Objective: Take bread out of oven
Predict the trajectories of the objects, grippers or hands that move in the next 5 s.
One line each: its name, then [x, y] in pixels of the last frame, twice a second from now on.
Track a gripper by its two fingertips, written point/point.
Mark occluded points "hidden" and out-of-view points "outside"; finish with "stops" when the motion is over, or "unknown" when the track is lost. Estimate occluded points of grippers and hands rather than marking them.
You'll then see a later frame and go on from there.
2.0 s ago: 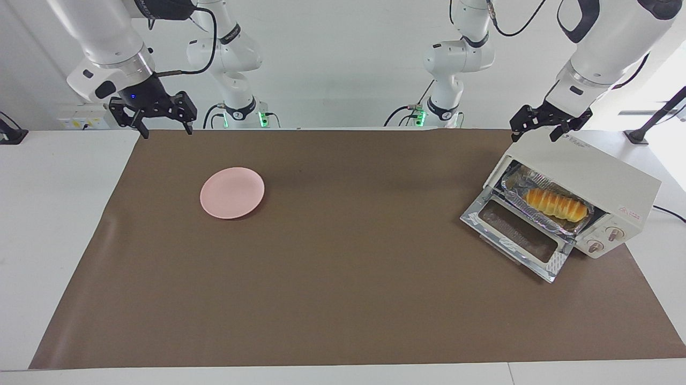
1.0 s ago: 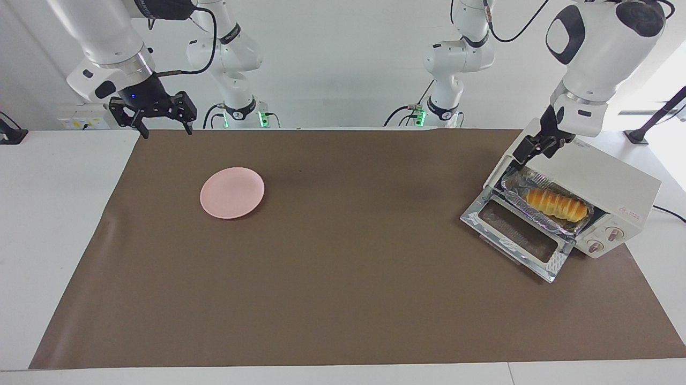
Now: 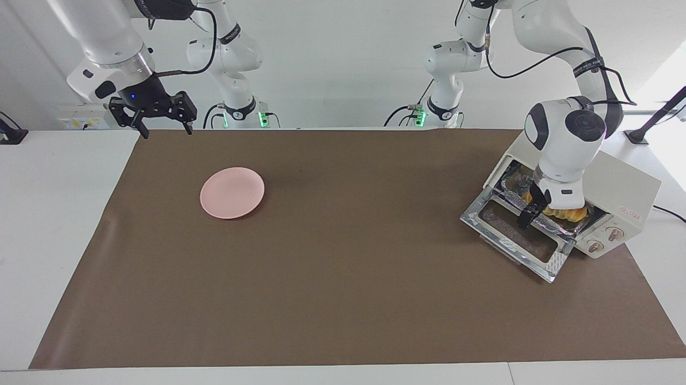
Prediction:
yellow ridged bread roll: [556, 204] [556, 207] [540, 224] [433, 232] [374, 240] [362, 241] [360, 241] [360, 241] [360, 241] [360, 241] [354, 242]
aluminium foil tray: [546, 200] [544, 203] [529, 217] [428, 221] [373, 229] [358, 231] [356, 230] stops
robot's left gripper: [525, 227]/[543, 208] [521, 223]/[528, 214] [488, 227]/[488, 227] [371, 226]/[372, 226] [341, 232]/[341, 232] [337, 228]/[353, 226] [468, 210]/[496, 196] [510, 156]/[541, 147] [504, 132]/[535, 126] [507, 133]/[539, 128] [508, 132]/[540, 127]
robot's right gripper: [148, 135]/[189, 132] [148, 135]/[189, 132] [148, 135]/[189, 132] [148, 135]/[189, 132] [148, 135]/[189, 132] [148, 135]/[189, 132] [148, 130]/[189, 126] [217, 152]/[254, 149] [315, 215]/[346, 220] [321, 241]/[351, 246] [332, 247]/[340, 248]

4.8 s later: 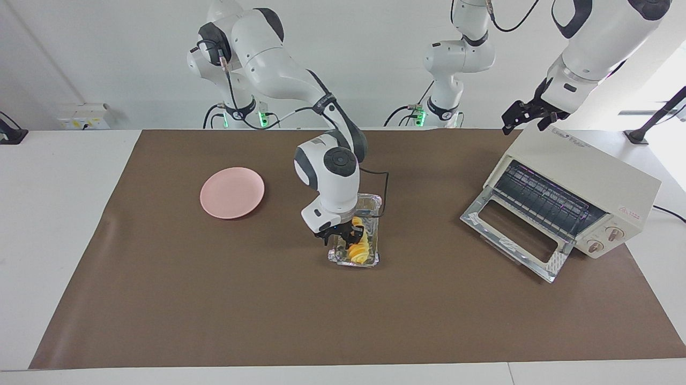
yellow ridged bread roll: [358, 241] [349, 244] [319, 249] [238, 259] [213, 272] [222, 278] [230, 279] [240, 279] [240, 281] [242, 281] [235, 265]
aluminium foil tray: [356, 230] [348, 232] [317, 237] [230, 249] [205, 262] [217, 268] [223, 269] [232, 271] stops
robot's right gripper: [326, 244]/[346, 247] [334, 248]/[335, 248] [282, 253]/[283, 253] [203, 274]/[204, 274] [182, 287]/[183, 287] [194, 288]/[195, 288] [204, 286]/[226, 284] [196, 278]/[230, 275] [214, 272]/[247, 267] [226, 274]/[248, 270] [227, 263]/[233, 262]

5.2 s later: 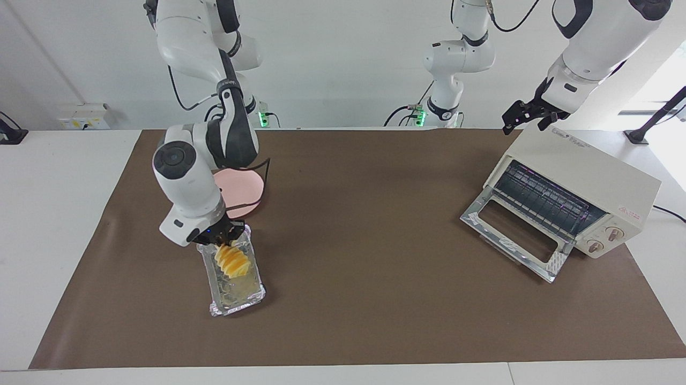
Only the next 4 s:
yellow ridged bread roll: [233, 260] [228, 204] [237, 194] stops
robot's right gripper: [222, 247]/[228, 246] [219, 193]/[225, 192] [230, 187]/[235, 186] [232, 188]/[241, 186] [211, 174]/[242, 169] [173, 140]/[211, 136] [152, 125]/[192, 122] [146, 136]/[186, 133] [145, 136]/[185, 133]

